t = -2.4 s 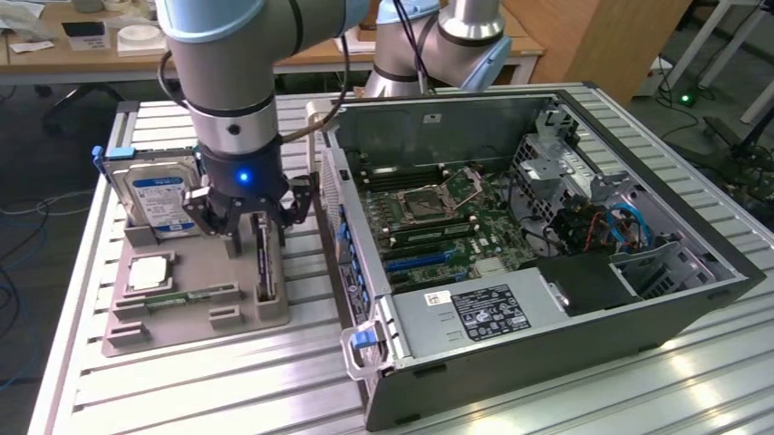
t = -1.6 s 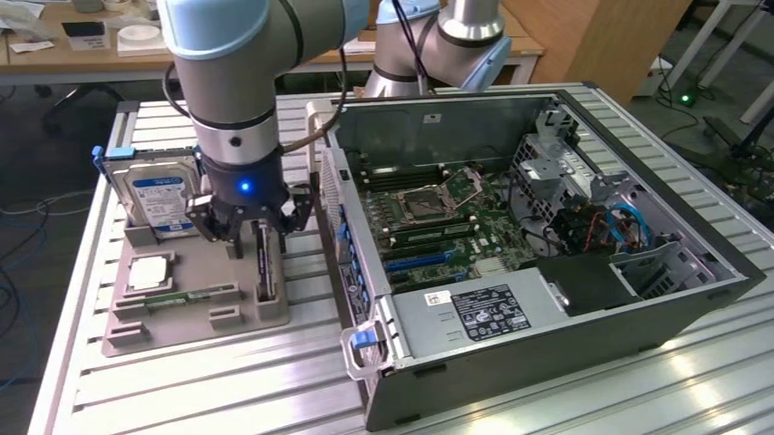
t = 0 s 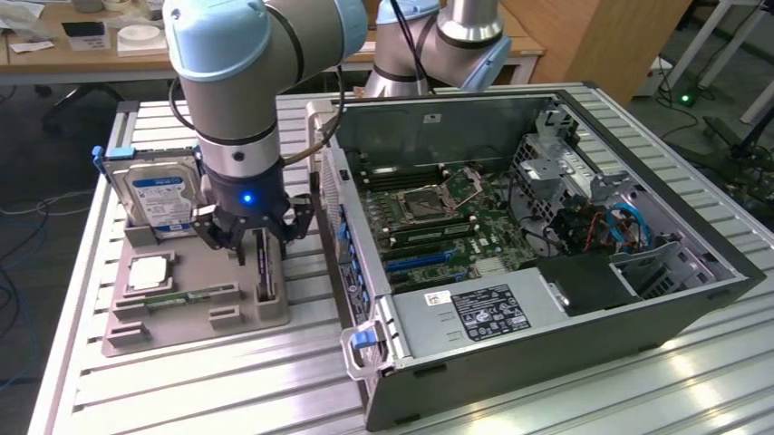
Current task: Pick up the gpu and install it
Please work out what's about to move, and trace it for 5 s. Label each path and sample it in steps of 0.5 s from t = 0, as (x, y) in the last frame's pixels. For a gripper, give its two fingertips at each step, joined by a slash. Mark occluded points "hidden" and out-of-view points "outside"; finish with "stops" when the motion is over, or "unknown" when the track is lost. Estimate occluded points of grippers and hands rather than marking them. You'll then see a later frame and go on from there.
gripper: (281, 256)/(244, 260) (278, 257)/(247, 260) (274, 258)/(252, 260) (271, 258)/(255, 260) (270, 258)/(256, 260) (270, 258)/(256, 260) (270, 258)/(256, 260) (269, 256)/(256, 258) (269, 251)/(255, 253) (268, 246)/(254, 248) (267, 242)/(253, 244)

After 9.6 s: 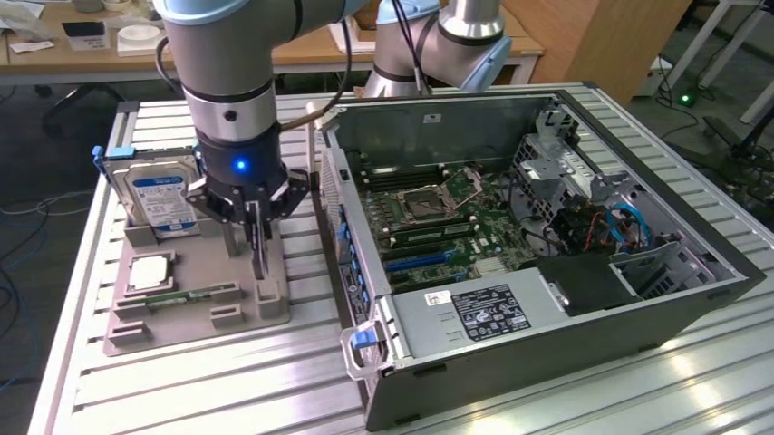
slim black graphics card: (259, 238) (258, 236) (257, 234) (257, 233) (257, 232) (256, 229) (255, 225) (254, 218) (252, 211) (251, 204) (250, 197)
gripper: (266, 235)/(252, 237) (265, 233)/(251, 234) (265, 231)/(251, 233) (265, 230)/(250, 231) (265, 229)/(250, 230) (265, 228)/(250, 229) (264, 223)/(249, 224) (263, 217)/(248, 218) (262, 209)/(246, 211) (261, 202)/(245, 203) (259, 195)/(244, 196)

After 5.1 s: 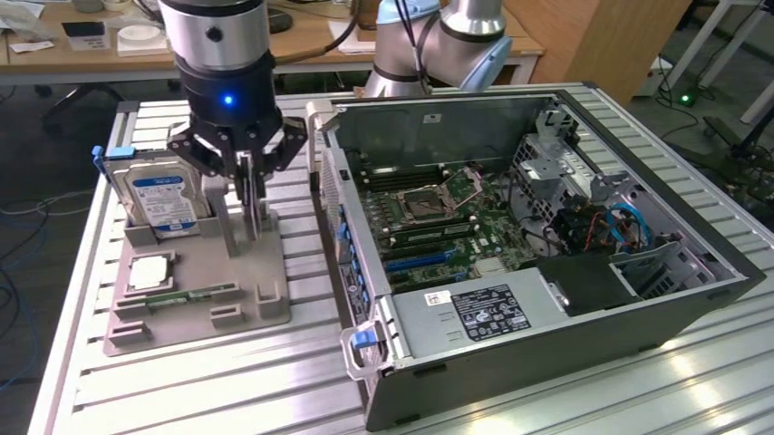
slim black graphics card: (250, 196) (249, 189) (247, 182) (246, 176) (245, 170) (244, 163) (243, 156) (241, 149) stops
gripper: (259, 194)/(243, 195) (258, 187)/(242, 188) (257, 181)/(241, 182) (256, 176)/(240, 177) (255, 170)/(239, 171) (254, 164)/(237, 165) (253, 158)/(236, 159) (253, 152)/(235, 153) (252, 146)/(234, 147) stops

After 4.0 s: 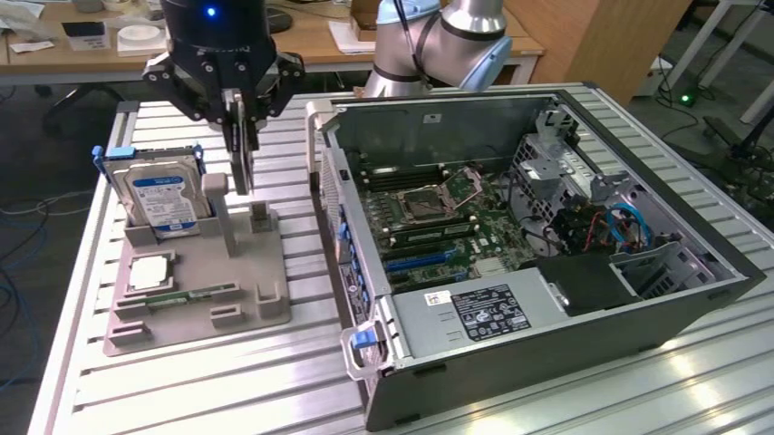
slim black graphics card: (239, 143) (239, 143) (239, 144) (239, 144) (241, 145) (247, 144) (254, 143) (261, 143) (269, 141) (277, 140) (284, 140)
gripper: (252, 146)/(234, 147) (251, 146)/(234, 146) (252, 146)/(234, 147) (252, 149)/(234, 150) (252, 150)/(234, 151) (258, 149)/(240, 150) (264, 148)/(247, 149) (271, 148)/(254, 149) (278, 147)/(261, 148) (285, 147)/(268, 148) (292, 146)/(275, 147)

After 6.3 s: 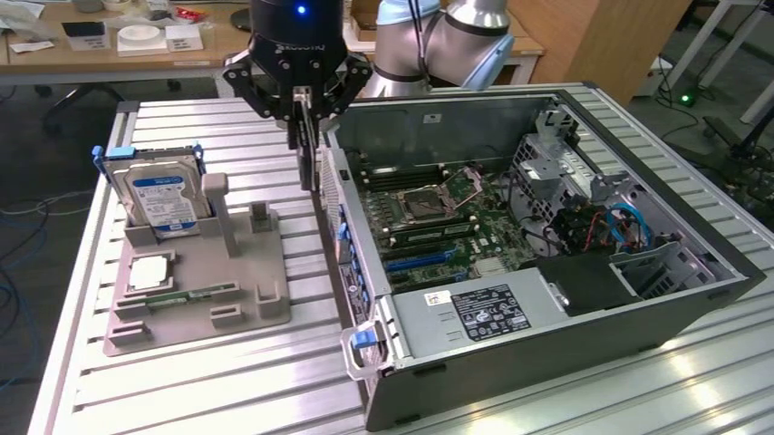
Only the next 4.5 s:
slim black graphics card: (305, 138) (313, 137) (321, 137) (328, 136) (335, 136) (343, 135) (350, 134) (357, 134) (363, 134) (369, 133)
gripper: (311, 144)/(294, 145) (318, 144)/(302, 145) (325, 143)/(309, 144) (332, 142)/(316, 143) (339, 142)/(323, 143) (345, 141)/(329, 142) (351, 141)/(335, 142) (357, 140)/(341, 141) (363, 140)/(347, 141) (369, 139)/(354, 140)

